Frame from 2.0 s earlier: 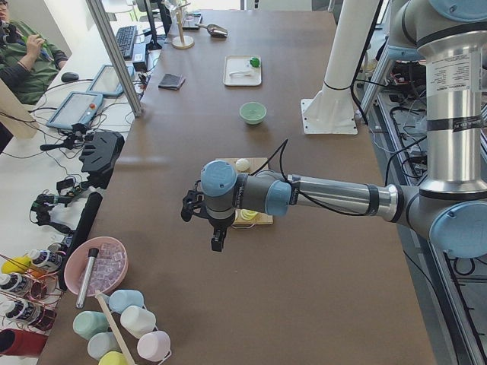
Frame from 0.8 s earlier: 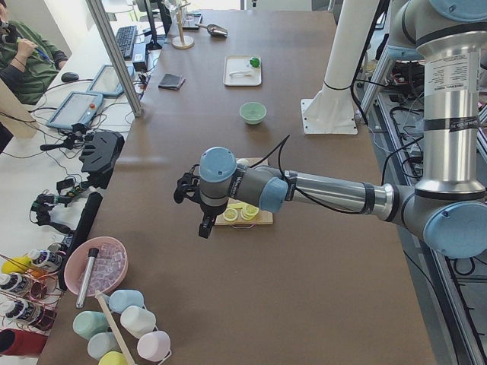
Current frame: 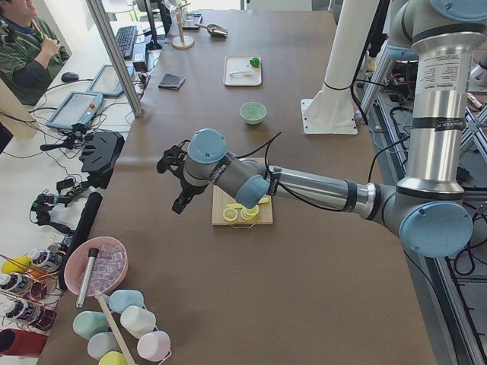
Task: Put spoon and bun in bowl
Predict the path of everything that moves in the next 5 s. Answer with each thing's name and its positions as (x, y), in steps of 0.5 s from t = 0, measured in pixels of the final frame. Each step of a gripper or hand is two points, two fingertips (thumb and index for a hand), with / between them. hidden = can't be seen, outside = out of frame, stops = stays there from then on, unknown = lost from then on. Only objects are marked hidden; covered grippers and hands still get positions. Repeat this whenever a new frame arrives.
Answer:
white spoon: (242, 73) (242, 73) (242, 73) (242, 73) (242, 73) (242, 73) (242, 73) (242, 73) (243, 78) (244, 85) (245, 91)
hand on the left: (52, 40)/(59, 43) (54, 40)/(61, 46) (54, 43)/(60, 50) (51, 50)/(57, 56) (47, 50)/(53, 56) (42, 43)/(49, 49) (38, 37)/(45, 42) (32, 29)/(38, 34) (32, 34)/(39, 40) (36, 45)/(42, 51) (40, 56)/(46, 61)
hand on the right: outside outside (62, 57)/(61, 64) (56, 55)/(59, 64) (54, 54)/(59, 64) (57, 57)/(60, 65) (59, 59)/(61, 67) (58, 59)/(61, 66) (50, 58)/(53, 66) (39, 57)/(43, 65) (28, 55)/(33, 64)
robot's left gripper: (181, 210)/(197, 189) (182, 198)/(199, 180) stops
robot's right gripper: (248, 5)/outside (241, 11)/(240, 6) (235, 28)/(235, 22) (235, 48)/(236, 41) (239, 61)/(239, 54) (241, 72)/(241, 65) (240, 78)/(240, 72) (240, 78)/(240, 73) (239, 76)/(239, 75) (236, 79)/(236, 77) (239, 91)/(241, 89)

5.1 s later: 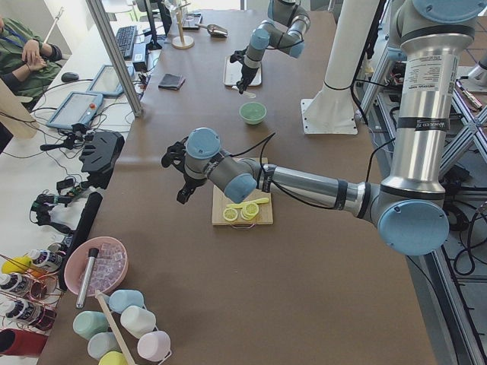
white spoon: (245, 93) (245, 107) (245, 112) (245, 112) (246, 112) (246, 112) (246, 112) hidden hidden hidden (246, 112)
round white bun: hidden hidden hidden hidden (242, 164) (242, 164) (242, 159) (243, 144) (244, 129) (247, 118) (252, 114)
hand on the left: (41, 59)/(46, 64) (40, 59)/(45, 64) (39, 57)/(45, 62) (39, 53)/(45, 60) (39, 50)/(46, 58) (39, 45)/(45, 53) (39, 43)/(45, 51) (39, 47)/(46, 54) (39, 50)/(46, 57) stops
hand on the right: (25, 55)/(30, 64) (26, 57)/(32, 67) (26, 53)/(28, 61) (25, 46)/(21, 50) (23, 39)/(15, 39) (19, 17)/(10, 12) (19, 18)/(12, 12) (20, 30)/(13, 28) (20, 41)/(13, 45) (21, 49)/(14, 56) (23, 51)/(16, 58)
robot's left gripper: (185, 200)/(200, 181) (185, 200)/(200, 181) (186, 199)/(201, 180) (197, 184)/(208, 165) (217, 167)/(225, 150) (229, 166)/(237, 151) (236, 169)/(244, 155) (237, 168)/(242, 160) (236, 144)/(238, 140) (251, 113)/(252, 110) (255, 110)/(257, 104)
robot's right gripper: (240, 94)/(242, 93) (241, 106)/(243, 105) (237, 102)/(246, 97) (233, 72)/(240, 64) (228, 46)/(230, 38) (231, 29)/(230, 21) (234, 22)/(233, 15) (234, 21)/(233, 14) (236, 20)/(235, 14) (238, 16)/(237, 10) (239, 15)/(237, 9)

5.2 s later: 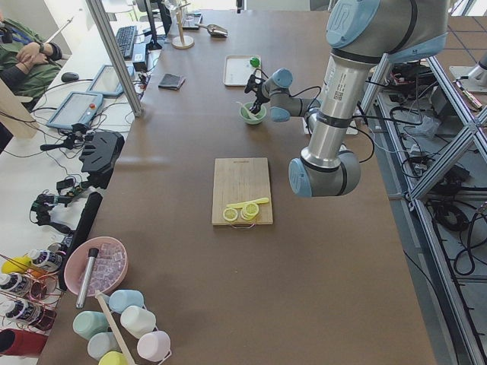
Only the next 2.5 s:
hand on the right: (24, 52)/(17, 59) (26, 52)/(23, 61) (28, 53)/(26, 63) (28, 55)/(27, 66) (30, 55)/(30, 66) (31, 54)/(32, 65)
robot's left gripper: (251, 112)/(256, 98) (238, 114)/(244, 99) (213, 129)/(221, 115) (194, 176)/(206, 159) (204, 246)/(212, 222) (218, 260)/(224, 234)
robot's right gripper: (238, 15)/(237, 8) (240, 14)/(239, 8) (245, 11)/(244, 4) (248, 11)/(247, 5) (250, 12)/(250, 5) (251, 13)/(251, 6)

